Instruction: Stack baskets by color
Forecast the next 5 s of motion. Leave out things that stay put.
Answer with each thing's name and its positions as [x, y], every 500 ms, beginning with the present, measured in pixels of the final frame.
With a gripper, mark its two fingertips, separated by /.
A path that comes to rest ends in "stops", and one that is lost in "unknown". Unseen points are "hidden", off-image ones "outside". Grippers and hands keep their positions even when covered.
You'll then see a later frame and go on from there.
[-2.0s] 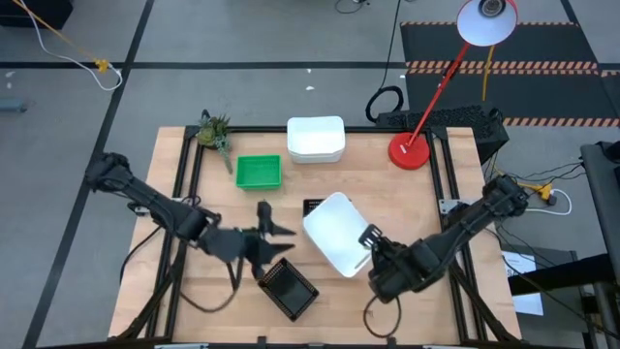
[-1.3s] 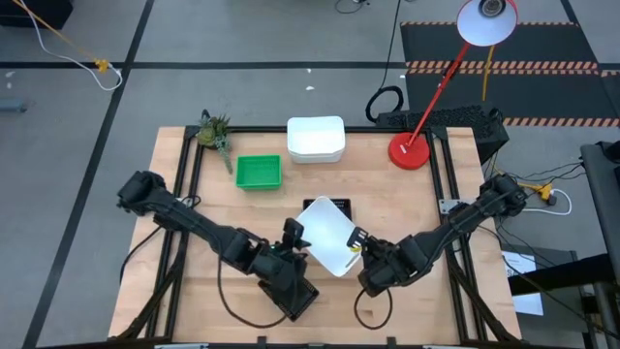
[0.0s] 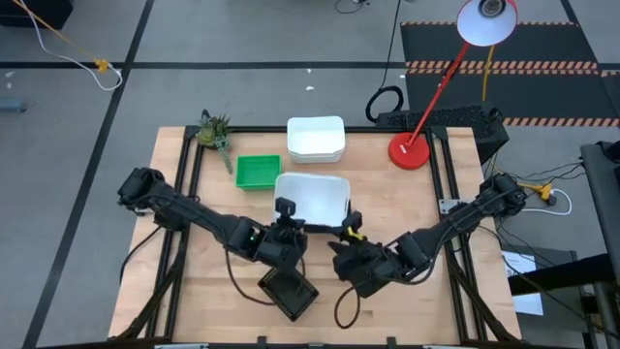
white plastic basket: [312, 201] [313, 194] [313, 195] [313, 192] [312, 187] [310, 163] [312, 131] [314, 126] stops
robot's left gripper: [304, 221]/[304, 221] [308, 215]/[308, 215] [308, 215]/[308, 215] [311, 216]/[311, 218] [296, 213]/[298, 230] [253, 196]/[259, 213] [255, 193]/[260, 209] [273, 203]/[274, 220] [280, 205]/[280, 223] stops
robot's right gripper: [329, 240]/[328, 228] [322, 225]/[323, 215] [323, 216]/[324, 211] [324, 211]/[324, 210] [324, 208]/[324, 208] [322, 181]/[322, 181] [323, 151]/[323, 151] [329, 140]/[329, 140] stops

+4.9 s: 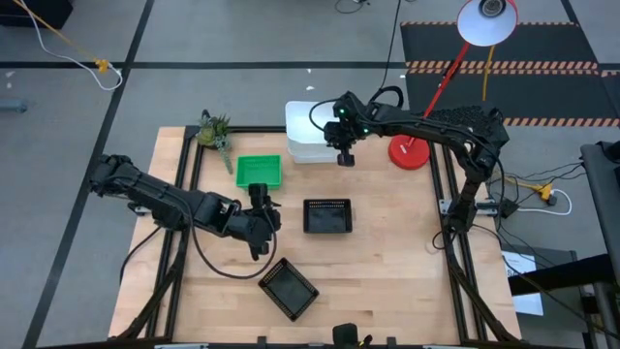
robot's left gripper: [281, 205]/[281, 223] [281, 205]/[281, 223] [281, 205]/[281, 222] [281, 205]/[281, 222] [280, 209]/[280, 227] [287, 205]/[287, 222] [287, 206]/[287, 224] [287, 233]/[285, 251] [279, 275]/[277, 284] [275, 286]/[270, 302] [268, 287]/[265, 295]
robot's right gripper: [327, 144]/[327, 144] [328, 147]/[328, 146] [326, 148]/[326, 143] [326, 149]/[327, 140] [331, 170]/[331, 162] [334, 155]/[334, 155] [333, 159]/[333, 159] [341, 194]/[341, 194] [349, 214]/[349, 214] [352, 222]/[352, 222] [355, 226]/[355, 226]

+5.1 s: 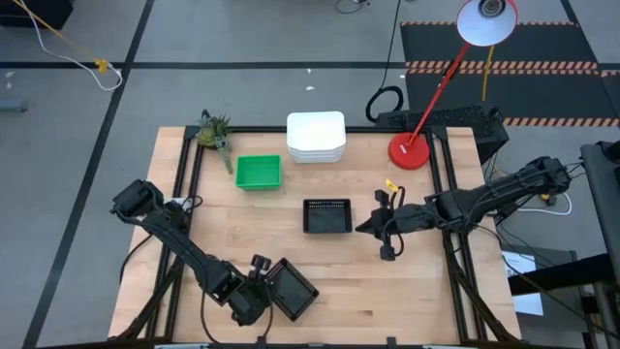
black mesh basket: [289, 289] [291, 279] [303, 268] [323, 224] [325, 203] [324, 200] [329, 210] stops
robot's left gripper: [268, 287]/[265, 294] [270, 292]/[270, 293] [282, 280]/[282, 280] [307, 239]/[306, 240] [312, 219]/[312, 220] [313, 215]/[313, 215] [318, 224]/[318, 226] [316, 223]/[316, 225] [316, 224]/[316, 228] [316, 223]/[316, 232] [310, 223]/[310, 229]
robot's right gripper: [355, 228]/[355, 228] [355, 229]/[355, 229] [361, 228]/[361, 228] [372, 222]/[372, 222] [374, 219]/[374, 219] [374, 217]/[374, 217] [375, 214]/[375, 213] [375, 214]/[375, 214] [375, 214]/[375, 214] [375, 214]/[375, 214] [366, 214]/[366, 214]

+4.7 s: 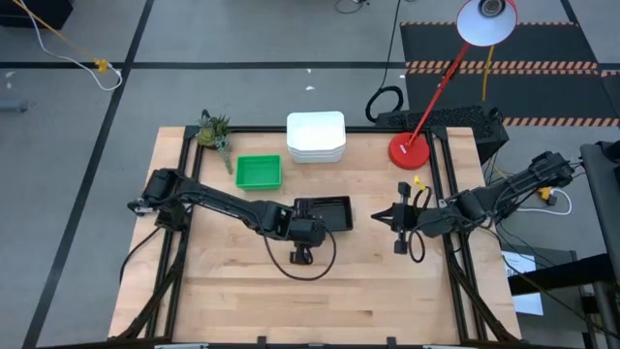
robot's left gripper: [315, 228]/[314, 235] [303, 223]/[303, 225] [278, 228]/[278, 228] [269, 222]/[269, 222] [264, 222]/[264, 222] [258, 221]/[257, 222] [251, 219]/[251, 220] stops
robot's right gripper: [372, 215]/[372, 215] [363, 216]/[363, 216] [366, 230]/[366, 230] [377, 222]/[377, 222] [382, 220]/[382, 220] [382, 218]/[382, 218] [384, 218]/[384, 218] [390, 213]/[390, 212] [393, 210]/[393, 209] [391, 215]/[391, 215] [389, 213]/[389, 213]

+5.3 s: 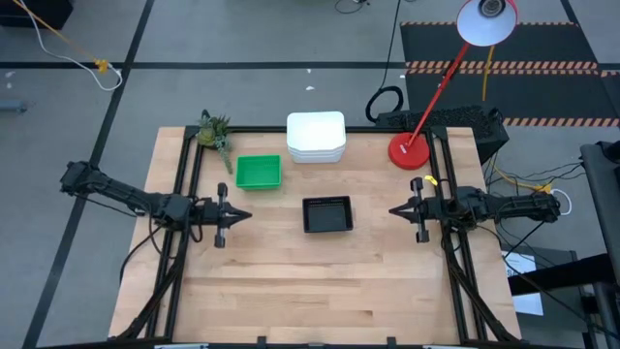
robot's left gripper: [252, 216]/[252, 217] [247, 214]/[247, 215] [243, 209]/[243, 210] stops

